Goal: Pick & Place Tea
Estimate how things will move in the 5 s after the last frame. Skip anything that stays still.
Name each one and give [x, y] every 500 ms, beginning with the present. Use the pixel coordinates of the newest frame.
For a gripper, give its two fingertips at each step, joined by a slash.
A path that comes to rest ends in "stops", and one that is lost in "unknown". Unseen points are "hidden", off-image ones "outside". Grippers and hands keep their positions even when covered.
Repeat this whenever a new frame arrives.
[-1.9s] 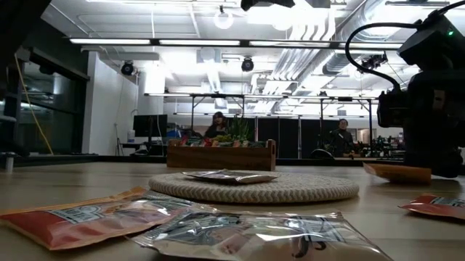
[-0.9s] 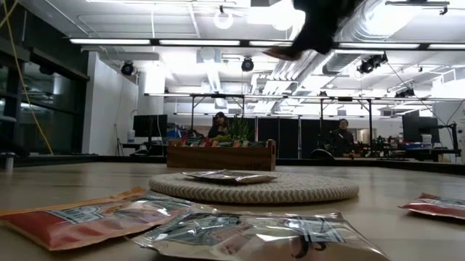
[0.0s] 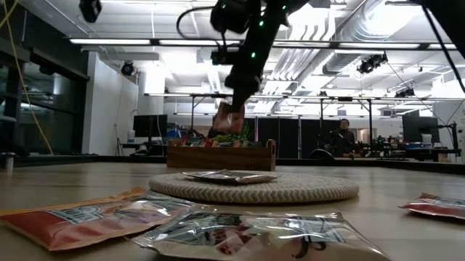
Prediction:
orange tea packet: [228, 118] [222, 127] [221, 131] [221, 135] [221, 141] hidden hidden hidden hidden hidden hidden
robot's left gripper: outside [122, 10]/outside [123, 20]/[120, 5] [123, 21]/[120, 6] [123, 21]/[120, 6] [123, 21]/[119, 6] [123, 21]/[119, 6] [123, 21]/[119, 6] [126, 31]/[124, 17] [145, 52]/[145, 36] [151, 62]/[155, 42]
robot's right gripper: [234, 110]/[234, 110] [225, 118]/[225, 118] [225, 114]/[225, 114] [225, 123]/[225, 123] [226, 140]/[226, 140] [228, 145]/[228, 144] [223, 139]/[226, 135] [224, 83]/[228, 82] [227, 40]/[231, 44] [258, 42]/[258, 42] [281, 91]/[281, 91]

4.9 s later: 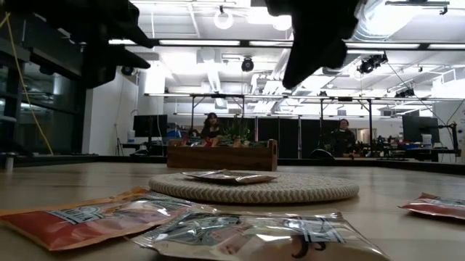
brown tea packet: [230, 176] [230, 176] [230, 176] [230, 176] [230, 176] [220, 175] [220, 175] [217, 175] [213, 174] stops
robot's left gripper: [150, 62]/[152, 44] [176, 88]/[183, 63] [197, 118]/[210, 91] [172, 137]/[187, 117] [152, 152]/[167, 135] [153, 152]/[168, 135] [159, 165]/[177, 150] [170, 183]/[191, 167] [178, 178]/[199, 162] [182, 176]/[201, 159] [190, 169]/[191, 169]
robot's right gripper: [285, 87]/[285, 87] [275, 108]/[275, 108] [277, 137]/[277, 137] [264, 148]/[264, 148] [254, 157]/[254, 157] [255, 187]/[255, 187] [254, 188]/[254, 188] [254, 188]/[254, 188] [249, 185]/[249, 185] [240, 180]/[240, 180] [241, 179]/[241, 179]

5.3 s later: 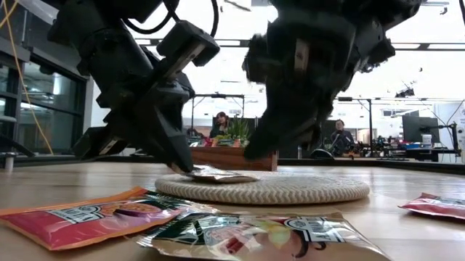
brown tea packet: [214, 174] [206, 120] [237, 44] [239, 41] [236, 43] [236, 43] [236, 43] [235, 45] [238, 58] [243, 77] [251, 103]
robot's left gripper: [191, 168]/[191, 168] [192, 109]/[192, 109] [223, 40]/[223, 40] [223, 36]/[223, 36] [224, 35]/[224, 35] [224, 35]/[224, 35] [224, 35]/[224, 35] [224, 35]/[224, 35] [221, 41]/[223, 32] [172, 20]/[179, 15] [145, 7]/[152, 4]
robot's right gripper: [246, 154]/[246, 154] [267, 37]/[267, 37] [270, 6]/[270, 7] [260, 8]/[259, 30] [248, 15]/[248, 38] [240, 23]/[241, 46] [237, 27]/[238, 34] [238, 29]/[238, 30] [238, 32]/[238, 32] [245, 64]/[245, 64] [254, 91]/[254, 91]

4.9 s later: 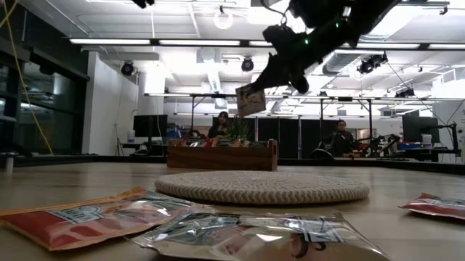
brown tea packet: [251, 100] [254, 115] [256, 124] [258, 134] [260, 143] stops
robot's left gripper: [147, 9]/[155, 5] [130, 26]/[139, 23] [127, 43]/[136, 40] [128, 42]/[137, 38] [128, 42]/[137, 38] [129, 52]/[139, 44] [147, 74]/[159, 46] [134, 76]/[148, 29] [193, 37]/outside [304, 4]/outside [385, 47]/outside
robot's right gripper: [252, 87]/[252, 87] [256, 104]/[256, 104] [254, 132]/[254, 132] [260, 139]/[261, 139] [257, 130]/[263, 135] [282, 67]/[283, 76] [342, 42]/[332, 59] [364, 44]/[352, 70] [455, 62]/[442, 104] outside outside

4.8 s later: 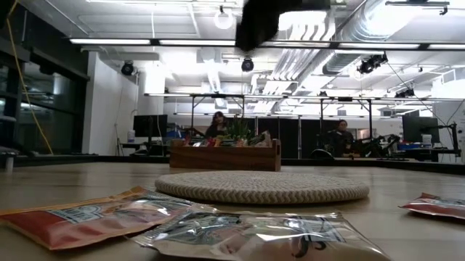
robot's left gripper: [352, 5]/outside [436, 56]/outside outside outside outside [443, 164]/[443, 164] [448, 201]/[448, 201] [425, 242]/[425, 242] [428, 236]/[428, 236] stops

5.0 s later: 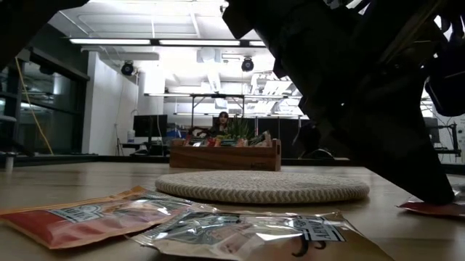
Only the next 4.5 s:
red tea packet: [439, 205] hidden hidden hidden [434, 12] [387, 15] [340, 19] [293, 23] stops
round woven mat: [262, 186] [257, 185] [253, 185] stops
robot's left gripper: [431, 237]/[431, 237] [453, 226]/[453, 226] [364, 156]/[375, 152] [312, 26]/[319, 16] outside outside outside outside [257, 12]/[258, 3] [268, 22]/outside
robot's right gripper: outside outside outside outside [455, 12]/[455, 12] [377, 19]/[377, 19] [310, 17]/[310, 17] [304, 20]/[304, 20] stops

